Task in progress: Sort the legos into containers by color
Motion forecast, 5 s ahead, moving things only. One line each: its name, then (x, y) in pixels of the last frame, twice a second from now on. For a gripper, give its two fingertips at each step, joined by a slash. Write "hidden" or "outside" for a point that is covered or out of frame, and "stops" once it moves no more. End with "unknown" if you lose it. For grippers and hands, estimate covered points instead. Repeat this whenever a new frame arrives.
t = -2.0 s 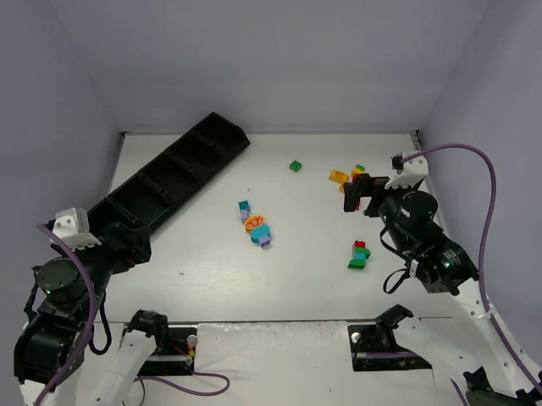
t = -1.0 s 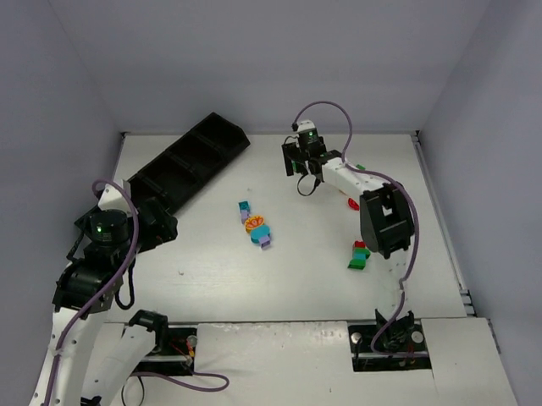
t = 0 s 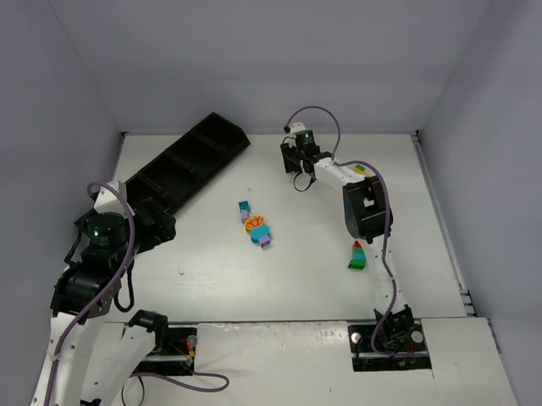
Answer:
small green brick: hidden hidden (235, 134) (234, 134) (235, 139) (248, 162) (263, 170) (270, 173) (270, 173) hidden hidden
left gripper: (161, 241)/(175, 234) (164, 239)/(178, 232) (164, 241)/(178, 234) (163, 244)/(176, 238) (162, 248)/(174, 242) (161, 251)/(174, 244) (167, 237)/(181, 230) (195, 211)/(212, 205) (247, 174)/(267, 174) (261, 175)/(280, 179) (236, 151)/(248, 153)
right gripper: (288, 172)/(298, 171) (265, 158)/(274, 160) (242, 144)/(250, 141) (231, 139)/(238, 133) (229, 141)/(235, 133) (229, 149)/(234, 134) (258, 144)/(269, 141) (302, 149)/(318, 153) (333, 184)/(352, 189) (342, 211)/(362, 217) (342, 214)/(362, 220)

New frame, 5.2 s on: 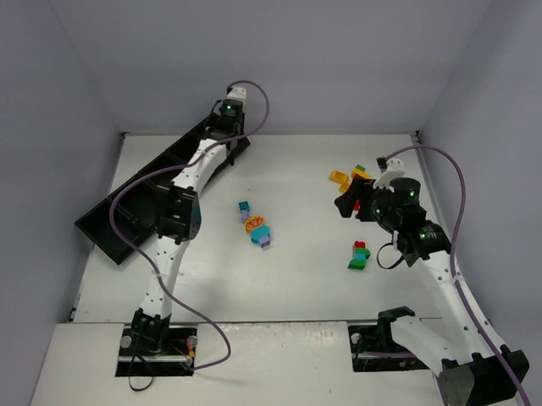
small teal brick: (244, 206) (244, 206) (244, 206) hidden hidden (243, 205) (240, 198) hidden (193, 166) stops
left gripper: (225, 140)/(235, 142) (213, 134)/(231, 133) (243, 168)/(265, 169) (252, 207)/(274, 209) (236, 215)/(260, 214) (229, 208)/(255, 204) (230, 194)/(242, 192) (192, 149)/(204, 149) (182, 155)/(205, 155) (203, 180)/(223, 178) (224, 204)/(241, 202)
right gripper: (342, 216)/(362, 221) (342, 216)/(362, 221) (344, 215)/(363, 220) (343, 217)/(361, 223) (335, 221)/(353, 226) (325, 222)/(344, 227) (326, 226)/(346, 230) (327, 228)/(346, 231) (328, 228)/(346, 232) (328, 231)/(347, 234) (328, 234)/(348, 237)

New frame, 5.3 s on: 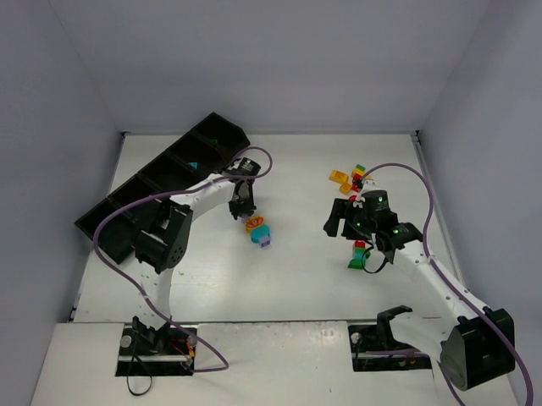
small lavender brick: (245, 216) (216, 205) (187, 195) (172, 190) hidden hidden hidden hidden hidden hidden hidden
rounded red brick: (354, 203) hidden hidden hidden (354, 203) (354, 203) (351, 212) (350, 217) (350, 217) (347, 216) (337, 202)
left gripper: (236, 218)/(252, 215) (205, 197)/(223, 194) (173, 175)/(195, 173) (165, 175)/(188, 173) (193, 209)/(213, 206) (192, 219)/(211, 216) (201, 218)/(220, 213) (209, 218)/(227, 212) (212, 223)/(230, 217) (213, 223)/(231, 218) (218, 222)/(237, 216)
right gripper: (329, 235)/(348, 239) (330, 233)/(348, 237) (331, 232)/(349, 235) (336, 219)/(354, 223) (342, 199)/(363, 207) (341, 196)/(364, 206) (342, 199)/(358, 205) (338, 201)/(351, 205) (336, 210)/(356, 214) (336, 215)/(355, 218) (329, 202)/(342, 206)

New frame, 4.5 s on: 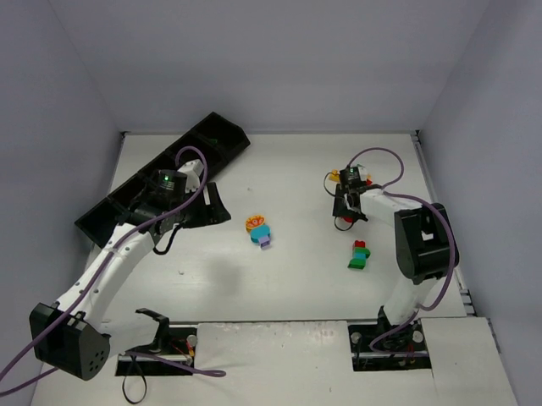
rounded red brick: (348, 217) (338, 203) (313, 196) (304, 185) (302, 184) (303, 183) hidden hidden (246, 182) hidden (153, 202)
left gripper: (213, 223)/(230, 218) (218, 222)/(236, 216) (235, 221)/(253, 212) (261, 219)/(275, 204) (282, 211)/(295, 192) (295, 206)/(305, 181) (302, 195)/(307, 178) (298, 189)/(302, 180) (254, 188)/(258, 179) (163, 196)/(170, 193) (136, 200)/(154, 194)
right gripper: (336, 216)/(356, 219) (329, 203)/(343, 207) (306, 192)/(318, 197) (300, 177)/(307, 188) (299, 176)/(306, 189) (300, 175)/(307, 188) (301, 175)/(308, 189) (303, 175)/(310, 190) (309, 173)/(320, 197) (323, 182)/(341, 201) (335, 193)/(352, 206)

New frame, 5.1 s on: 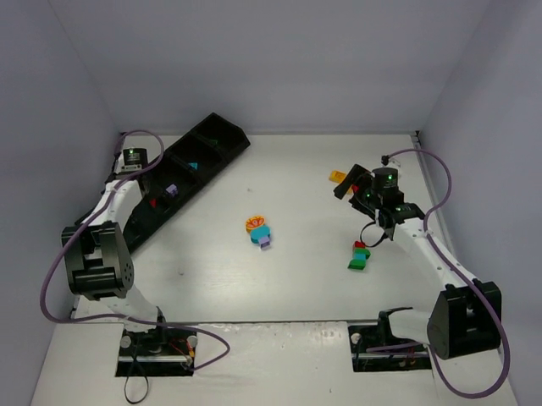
small yellow brick: (346, 188) hidden (346, 188) hidden (345, 191) hidden (291, 201) (275, 214) (272, 217) (270, 218) (267, 220)
left gripper: (135, 200)/(155, 194) (136, 198)/(158, 190) (148, 203)/(170, 194) (168, 219)/(187, 211) (179, 220)/(197, 211) (212, 208)/(230, 199) (235, 195)/(254, 190) (254, 211)/(274, 208) (260, 215)/(276, 211) (264, 218)/(277, 215) (264, 222)/(274, 218)
right gripper: (336, 195)/(353, 206) (339, 191)/(355, 200) (337, 184)/(354, 194) (336, 189)/(351, 197) (333, 190)/(344, 195) (305, 183)/(314, 187) (285, 207)/(296, 196) (269, 222)/(281, 208) (268, 224)/(279, 210) stops

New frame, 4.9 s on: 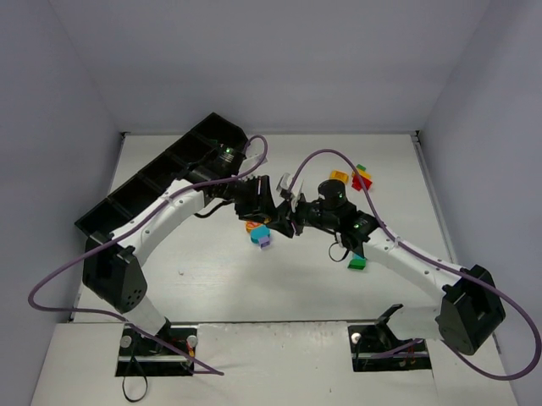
small yellow brick: (268, 219) (263, 222) (157, 216) (116, 228) (113, 238) (112, 243) hidden hidden hidden hidden hidden
left gripper: (265, 222)/(274, 217) (260, 223)/(270, 221) (146, 214)/(161, 208) (108, 217)/(130, 214) (108, 218)/(130, 215) (116, 212)/(139, 203) (174, 204)/(195, 195) (185, 217)/(203, 210) (187, 219)/(206, 212) stops
right gripper: (267, 226)/(279, 209) (263, 232)/(277, 202) (267, 227)/(278, 209) (274, 225)/(285, 210) (285, 219)/(296, 203) (306, 203)/(320, 188) (326, 194)/(342, 198) (326, 186)/(342, 182) (339, 187)/(347, 174) (335, 190)/(345, 177) (334, 188)/(337, 173)

